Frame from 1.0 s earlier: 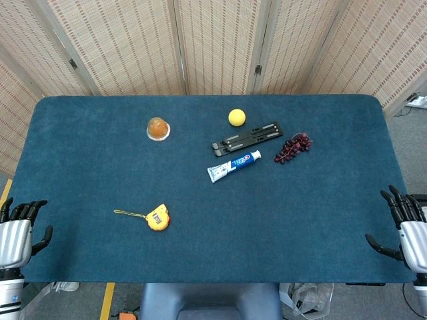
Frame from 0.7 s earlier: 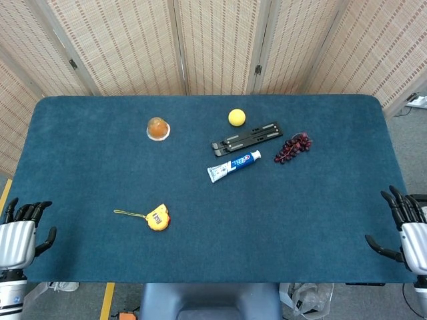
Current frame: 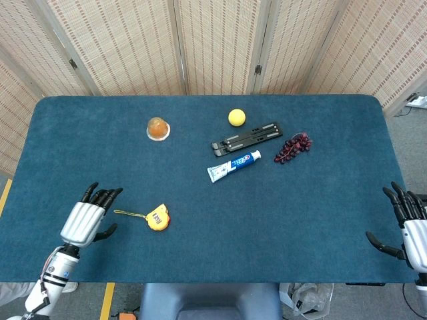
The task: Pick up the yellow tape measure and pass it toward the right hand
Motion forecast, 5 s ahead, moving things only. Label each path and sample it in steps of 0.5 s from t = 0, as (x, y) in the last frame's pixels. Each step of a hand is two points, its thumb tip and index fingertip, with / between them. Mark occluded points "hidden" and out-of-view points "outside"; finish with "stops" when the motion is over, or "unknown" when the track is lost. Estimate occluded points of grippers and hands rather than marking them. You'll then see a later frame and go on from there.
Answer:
yellow tape measure: (158, 218) (158, 218) (158, 218) (155, 210) (155, 210) (155, 210) (159, 205) (171, 198) (174, 200) stops
left robot hand: (115, 225)/(121, 190) (153, 235)/(165, 198) (161, 231)/(172, 195) (147, 221)/(153, 183) (149, 223)/(156, 192) (151, 221)/(155, 198) (154, 217)/(159, 193) (165, 211)/(169, 185) (169, 213)/(172, 187) stops
right robot hand: (368, 233)/(384, 189) (366, 233)/(383, 189) (366, 233)/(382, 188) (367, 233)/(384, 189) (368, 233)/(385, 189) (369, 233)/(386, 189) (349, 229)/(359, 185) (285, 213)/(278, 187) (237, 206)/(230, 185) (209, 204)/(203, 185) (197, 203)/(191, 186)

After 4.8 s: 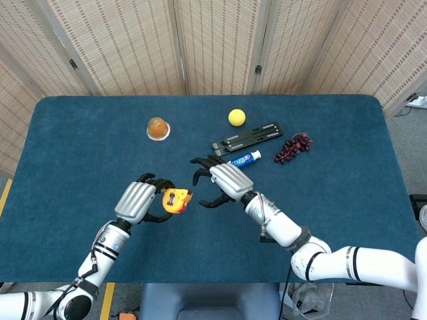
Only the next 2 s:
right robot hand: (200, 202)/(194, 185) (193, 204)/(187, 187) (195, 206)/(193, 195) (195, 203)/(197, 195) (197, 197)/(199, 194)

